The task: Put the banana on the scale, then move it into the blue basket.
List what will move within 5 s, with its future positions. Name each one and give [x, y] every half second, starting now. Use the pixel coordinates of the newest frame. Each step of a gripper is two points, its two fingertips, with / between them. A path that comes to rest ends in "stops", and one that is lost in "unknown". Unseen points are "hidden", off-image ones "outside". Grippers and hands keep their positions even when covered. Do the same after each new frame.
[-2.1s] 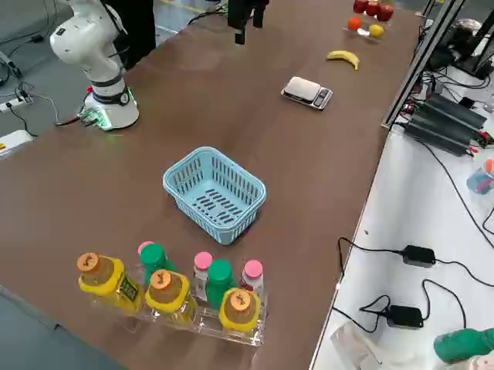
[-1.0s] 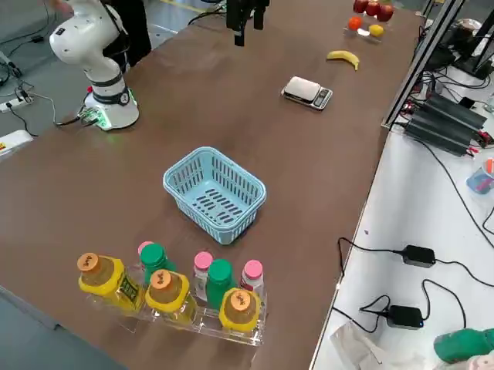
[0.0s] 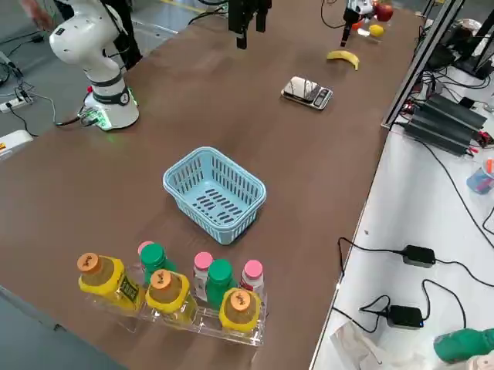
yellow banana: [344, 57] [344, 57] [344, 57] [347, 55] [336, 56] [325, 57] [315, 67] [307, 78] [302, 82] stops
left gripper: [242, 49]/[261, 32] [245, 50]/[263, 33] [245, 52]/[264, 35] [245, 52]/[264, 35] [246, 53]/[265, 36] [247, 54]/[265, 37] [247, 55]/[266, 39] [248, 56]/[266, 39] [248, 56]/[266, 39] [264, 60]/[278, 43] [290, 65]/[298, 49]
right gripper: [342, 47]/[346, 40] [345, 54]/[348, 46] [342, 61]/[344, 54] [346, 57]/[348, 52] [335, 58]/[337, 53] [323, 60]/[326, 54] [313, 70]/[315, 64] [306, 81]/[308, 75] [302, 85]/[305, 78] outside outside

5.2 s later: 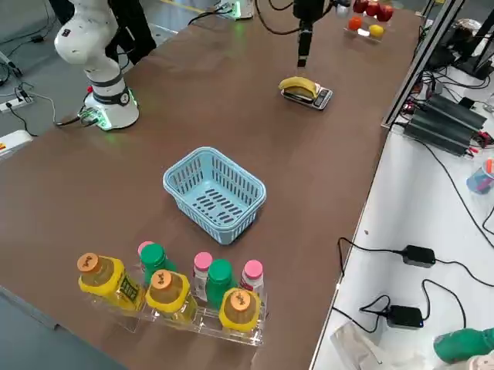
yellow banana: [299, 84] [299, 84] [299, 84] [300, 84] [301, 83] [301, 86] [301, 92] [253, 128] [232, 154] [231, 173] [230, 193]
left gripper: [301, 67]/[306, 52] [303, 72]/[307, 59] [305, 78]/[308, 67] [306, 83]/[308, 74] [302, 89]/[305, 81] [302, 94]/[305, 85] [305, 97]/[308, 87] [257, 133]/[262, 123] [240, 148]/[246, 136] [242, 148]/[251, 132] [244, 148]/[255, 129]

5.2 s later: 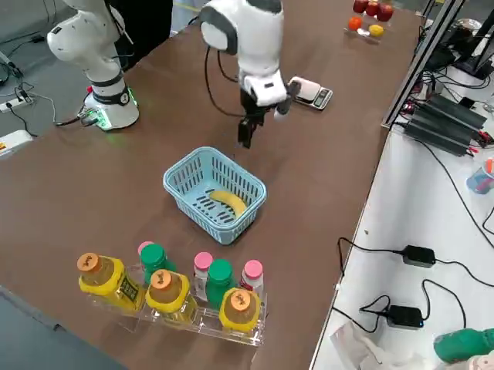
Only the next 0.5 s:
left gripper: [245, 148]/[256, 127] [246, 79]/[261, 59]

